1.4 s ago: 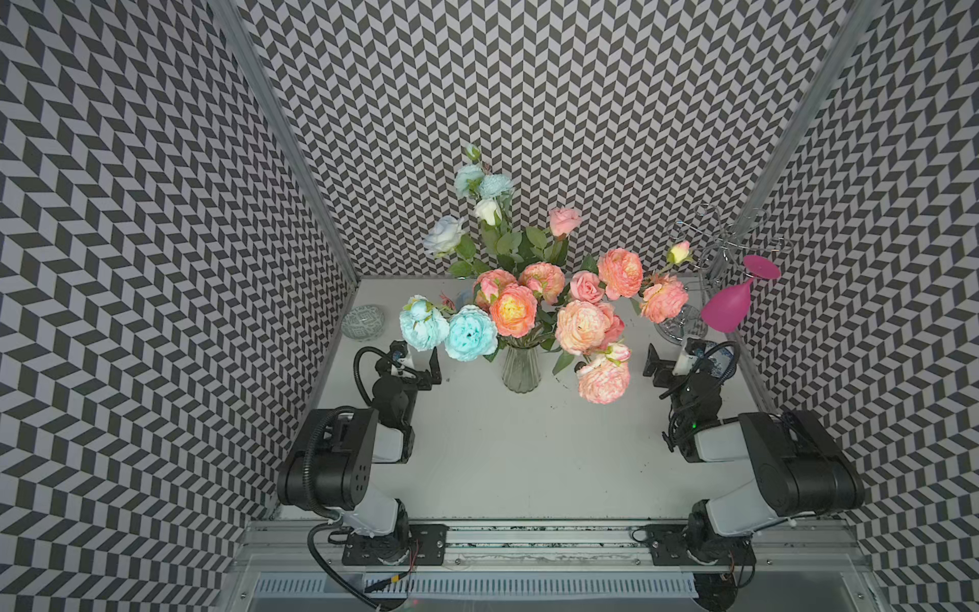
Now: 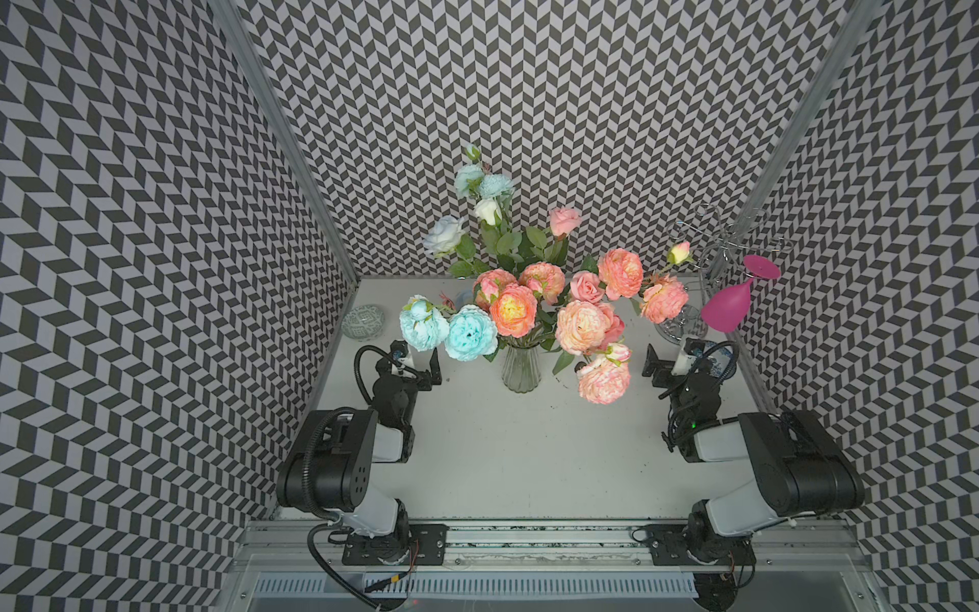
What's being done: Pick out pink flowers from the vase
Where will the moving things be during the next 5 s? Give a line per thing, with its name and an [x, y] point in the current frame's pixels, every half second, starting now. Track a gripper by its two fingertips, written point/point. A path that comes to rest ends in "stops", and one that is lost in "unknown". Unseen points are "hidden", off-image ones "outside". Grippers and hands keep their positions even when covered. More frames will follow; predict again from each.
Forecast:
pale pink peony stem: [581, 352] [581, 352] [581, 352] [581, 352] [581, 352] [587, 347] [609, 337] [603, 340] [589, 318] [582, 305] [580, 327]
coral pink single rose: [589, 337] [589, 337] [589, 337] [589, 337] [589, 337] [592, 332] [598, 320] [593, 323] [581, 308] [574, 299] [575, 315]
orange-pink peony stem: [509, 314] [509, 314] [509, 314] [509, 314] [509, 314] [516, 308] [529, 312] [529, 314] [526, 296] [524, 288] [522, 304]
robot's left gripper: [398, 349]/[436, 350] [414, 332]/[454, 336] [465, 363]/[501, 382] [489, 344]/[523, 366] [499, 332]/[533, 351] [508, 326]/[540, 343] [510, 322]/[543, 340] [513, 320]/[545, 337] [513, 322]/[537, 333] stops
robot's right gripper: [649, 346]/[688, 349] [647, 302]/[677, 310] [631, 310]/[657, 323] [626, 314]/[652, 327] [619, 316]/[644, 329] [604, 321]/[630, 331] [549, 337]/[572, 337] [533, 340]/[552, 336] [531, 348]/[549, 343] [529, 356]/[549, 350] [551, 342]/[573, 334]

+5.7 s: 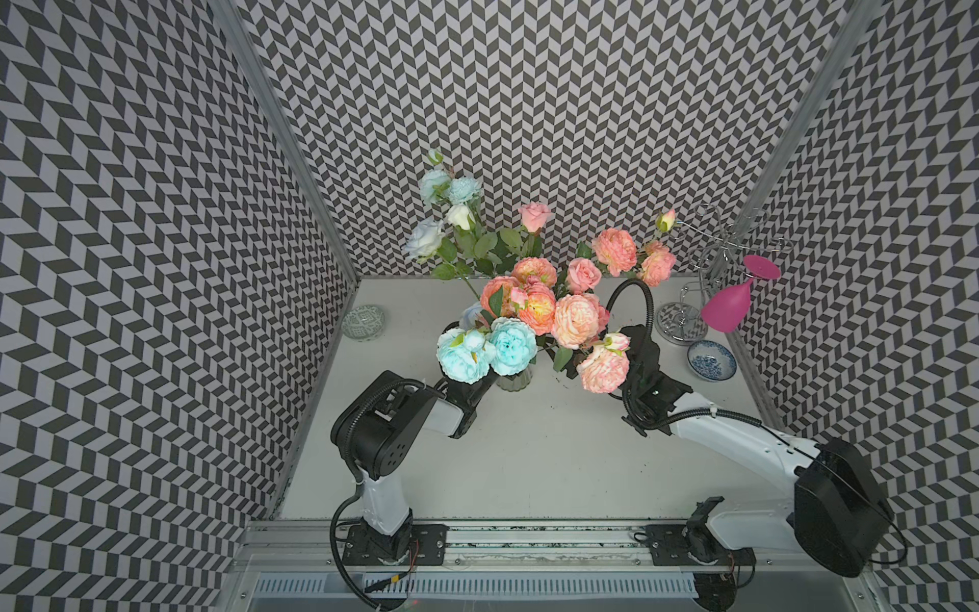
pale pink peony stem: [580, 344] [578, 342] [576, 339] [574, 337] [574, 332] [569, 331] [565, 331] [568, 321] [573, 309] [578, 297] [615, 321]
coral pink single rose: [575, 327] [573, 324] [571, 320] [569, 317] [568, 312] [566, 313] [565, 314] [563, 310] [562, 306] [560, 301] [578, 298]
orange-pink peony stem: [523, 315] [521, 313] [519, 311] [517, 309] [516, 306] [513, 305] [510, 303] [510, 302] [511, 300] [512, 298] [523, 304]
robot's right gripper: [539, 339]/[552, 329] [532, 342]/[544, 332] [529, 332]/[538, 325] [529, 327]/[538, 321] [526, 324]/[529, 322] [551, 320]/[552, 319] [546, 340]/[553, 334] [525, 349]/[533, 341] [517, 335]/[524, 328] [519, 320]/[521, 318] [544, 330]/[546, 329]

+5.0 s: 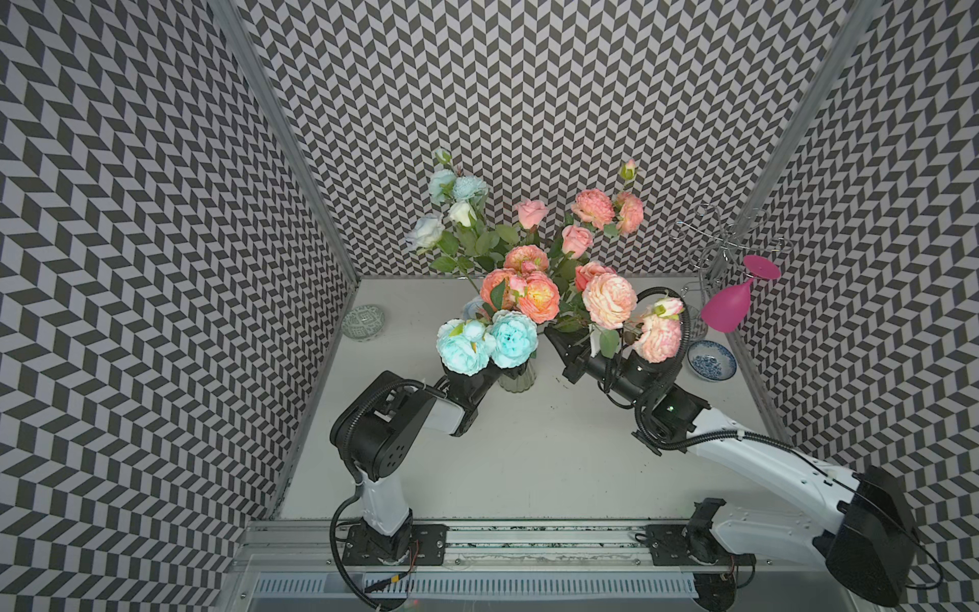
pale pink peony stem: [615, 321] [630, 334] [602, 319] [583, 314] [581, 316] [582, 311] [584, 306] [592, 298] [595, 289] [618, 284] [650, 288]
coral pink single rose: [578, 298] [589, 303] [571, 295] [560, 293] [561, 294] [561, 291] [561, 288] [564, 285] [562, 279] [568, 277] [583, 278]
orange-pink peony stem: [523, 304] [525, 303] [523, 304] [522, 303] [522, 300] [522, 296] [525, 292] [531, 286] [533, 286] [539, 293] [548, 304]
robot's right gripper: [544, 330]/[546, 329] [551, 334]/[553, 332] [543, 321]/[544, 320] [531, 338]/[546, 321] [571, 348]/[592, 327] [592, 344]/[609, 319] [560, 357]/[573, 349] [529, 330]/[538, 323] [522, 319]/[528, 314] [530, 313]/[532, 312] [558, 317]/[560, 316]

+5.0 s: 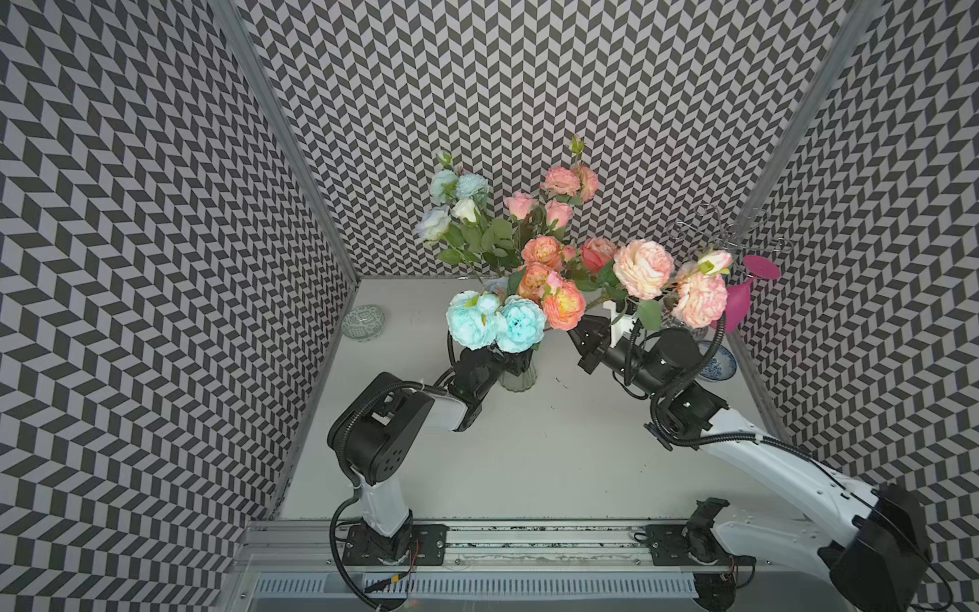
pale pink peony stem: [650, 288] [779, 295] [750, 301] [681, 307] [612, 313] [593, 327] stops
coral pink single rose: [583, 278] [570, 273] [571, 283] [575, 297] [579, 311] [581, 314] [581, 314] [580, 312] [579, 305] [602, 297] [654, 294]
orange-pink peony stem: [548, 304] [539, 278] [536, 290] [535, 312] [534, 334] stops
robot's right gripper: [558, 317]/[560, 316] [620, 301]/[621, 300] [641, 292]/[643, 291] [602, 323]/[604, 323] [582, 346]/[584, 346] [574, 336]/[588, 341] [570, 343]/[581, 337] [545, 347]/[553, 339] [533, 330]/[539, 324] [532, 322]/[534, 321] [572, 310]/[573, 309]

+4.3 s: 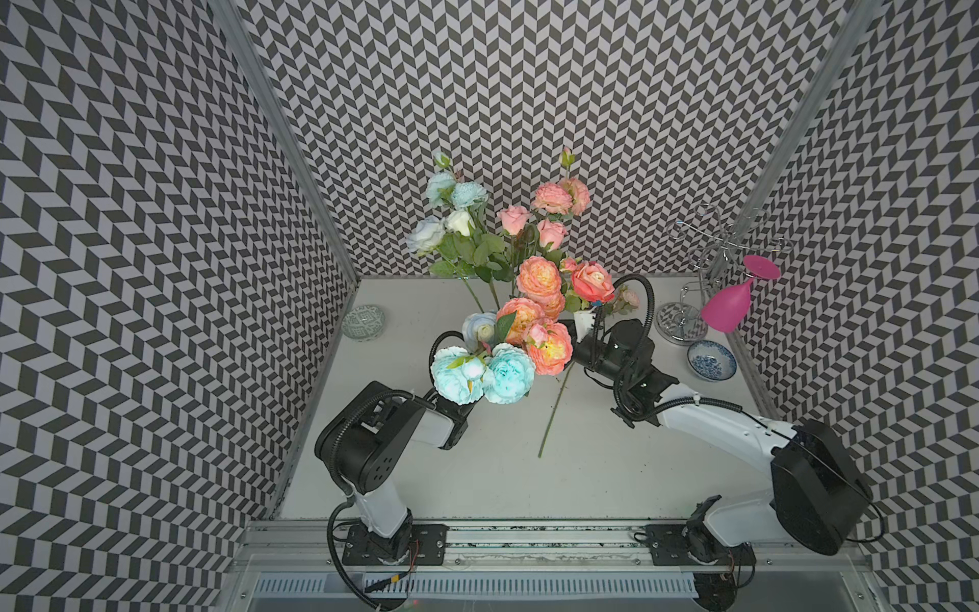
coral pink single rose: [581, 298] [633, 295] [685, 292] [702, 287] [667, 276] [629, 273] [599, 308] [598, 330] [604, 343] [607, 350] [607, 350]
robot's right gripper: [530, 327]/[535, 323] [553, 315]/[555, 314] [602, 300]/[604, 300] [664, 283]/[666, 283] [643, 303]/[644, 303] [602, 309]/[603, 309] [581, 341]/[583, 342] [586, 358]/[589, 359] [589, 343]/[600, 347] [549, 350]/[557, 345] [526, 359]/[530, 355]

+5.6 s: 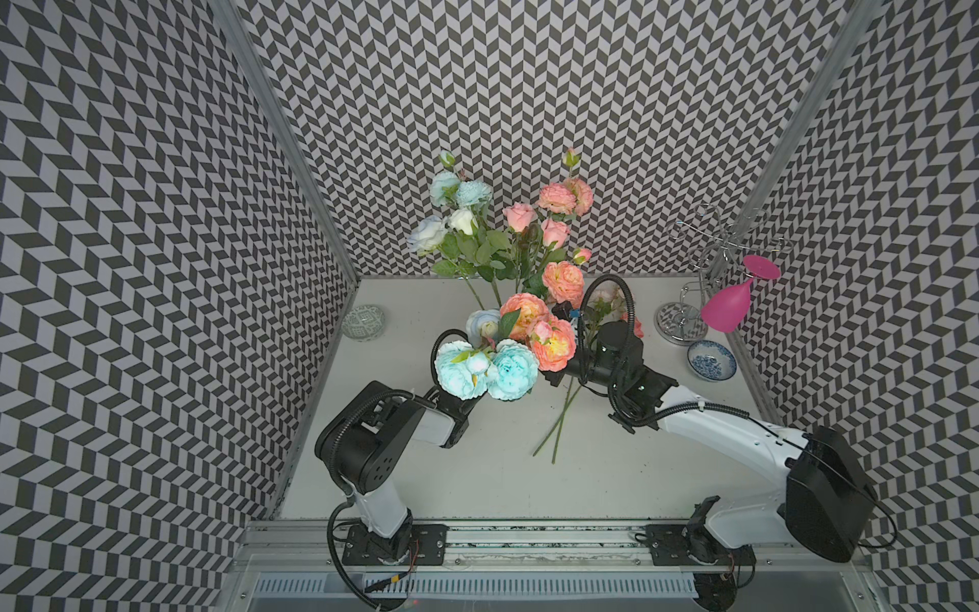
orange-pink peony stem: [537, 334] [545, 313] [584, 292] [631, 297] [672, 294] [713, 291] [688, 296] [633, 308] [604, 324] [592, 332] [576, 338]
robot's right gripper: [516, 347]/[520, 342] [512, 337]/[513, 336] [530, 331]/[532, 330] [560, 332]/[561, 331] [581, 328]/[582, 326] [603, 324]/[604, 323] [615, 332]/[616, 331] [604, 351]/[606, 351] [585, 370]/[586, 370] [584, 366]/[585, 366] [590, 346]/[601, 350]

